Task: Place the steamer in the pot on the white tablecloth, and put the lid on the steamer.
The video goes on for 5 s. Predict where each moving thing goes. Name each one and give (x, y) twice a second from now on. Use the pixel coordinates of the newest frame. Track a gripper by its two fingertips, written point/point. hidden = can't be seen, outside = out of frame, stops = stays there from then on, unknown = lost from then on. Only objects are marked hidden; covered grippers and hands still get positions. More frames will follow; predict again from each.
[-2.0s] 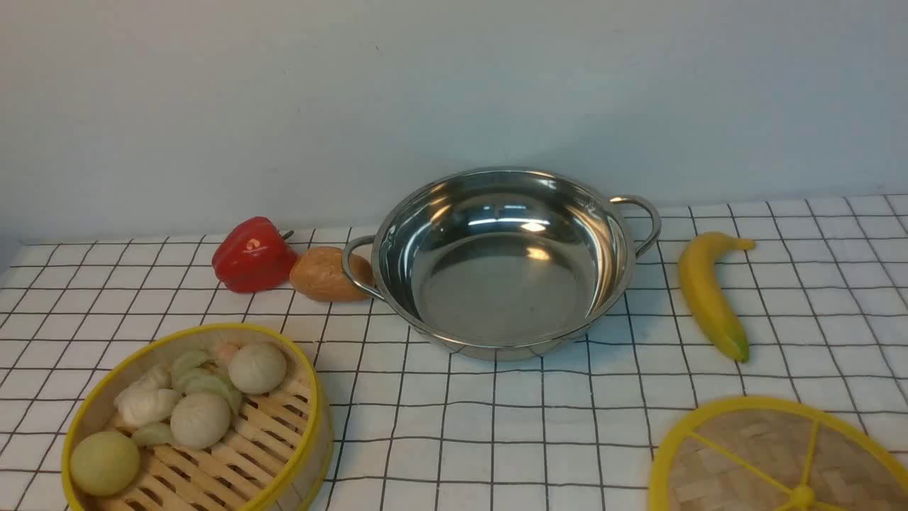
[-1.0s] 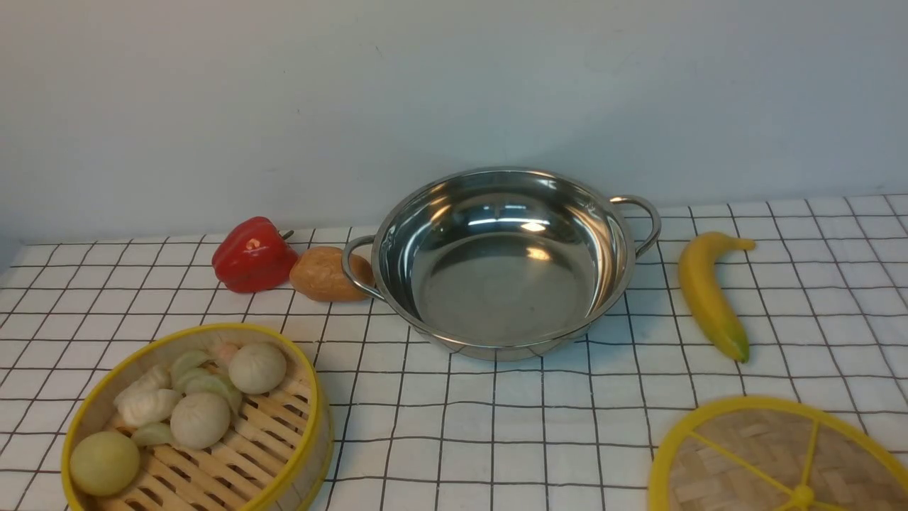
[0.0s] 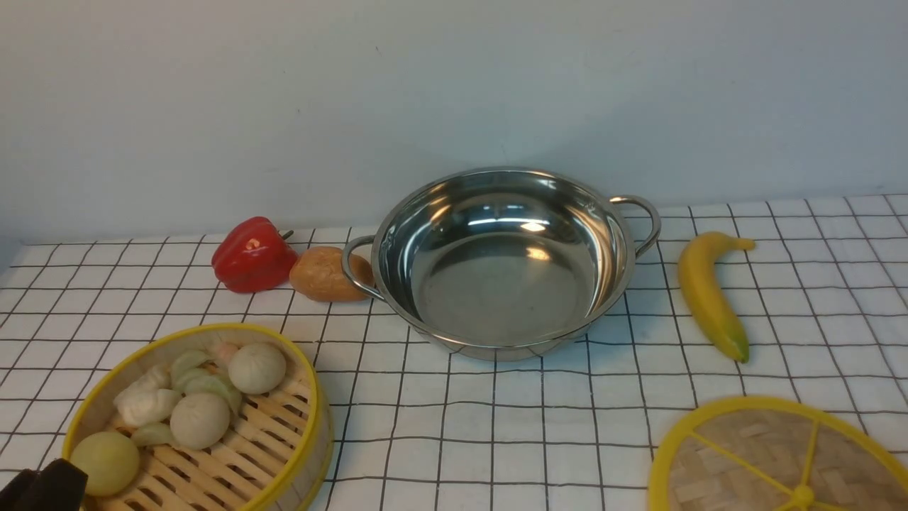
bamboo steamer with buns: (197, 429) (197, 429) (197, 429) (197, 429) (187, 429) (177, 430) (243, 332) (309, 234) (392, 156) (470, 200) (494, 255)
robot's left gripper: (52, 482)/(79, 476) (47, 490)/(81, 484) (244, 486)/(275, 499) (262, 447)/(302, 456) (290, 474)/(323, 484) (288, 481)/(293, 482) (247, 414)/(250, 414) (349, 289)/(352, 290) (442, 224)/(443, 227) (479, 277)/(479, 280) (496, 331)/(496, 334)

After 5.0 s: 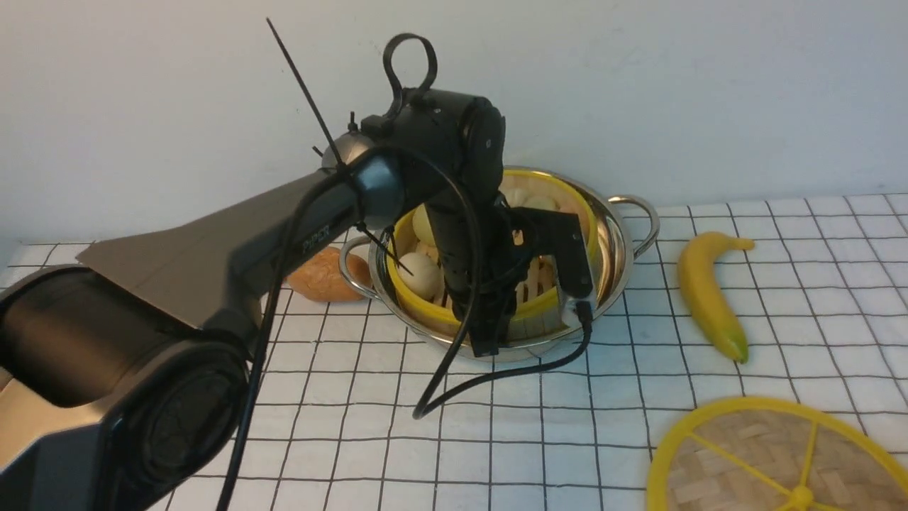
robot's left gripper: (496, 331)/(496, 334) (498, 267)/(507, 317) (527, 22)/(588, 55) outside (48, 240)/(76, 239) outside outside outside outside outside outside

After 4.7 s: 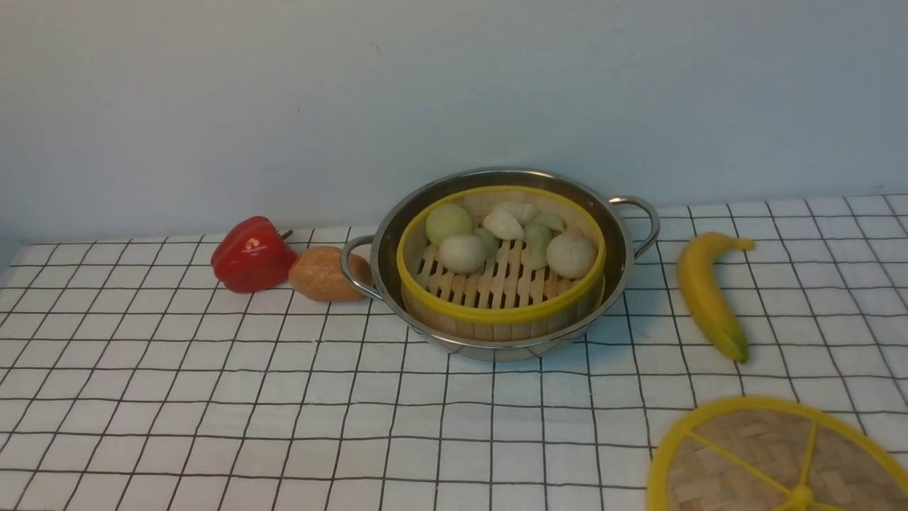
yellow-rimmed woven lid: (793, 500) (793, 500) (793, 500) (803, 495) (726, 300) (629, 199) (545, 192) (518, 197) (508, 211) (502, 230) (502, 247)
robot's right gripper: outside (889, 435)/outside (812, 508)/(835, 493) (801, 503)/(816, 493) (794, 251)/(811, 242) (589, 114)/(601, 105) (545, 162)/(554, 153) (523, 163)/(531, 154) (522, 194)/(529, 186) (501, 198)/(507, 189) (495, 216)/(501, 207)

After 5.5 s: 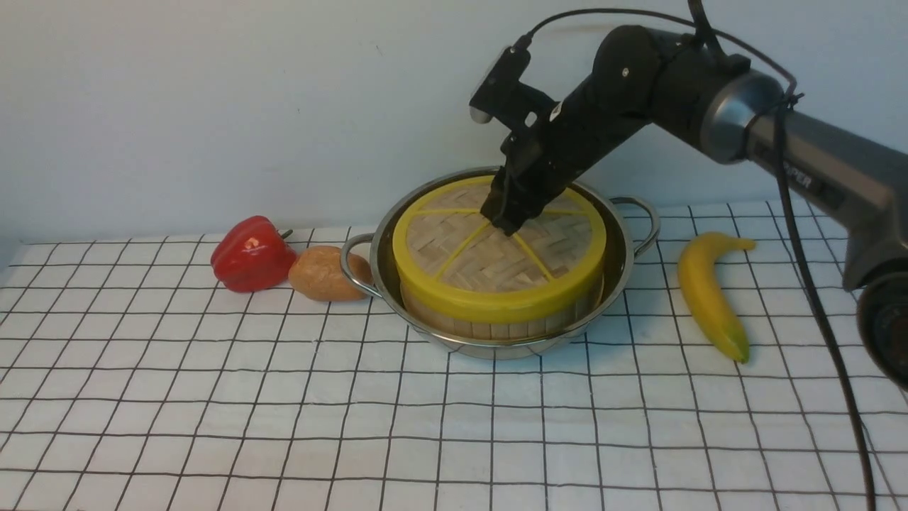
robot's right gripper: (492, 212)/(498, 203) (511, 99)/(542, 62) (535, 7)/outside outside outside outside outside outside outside stops

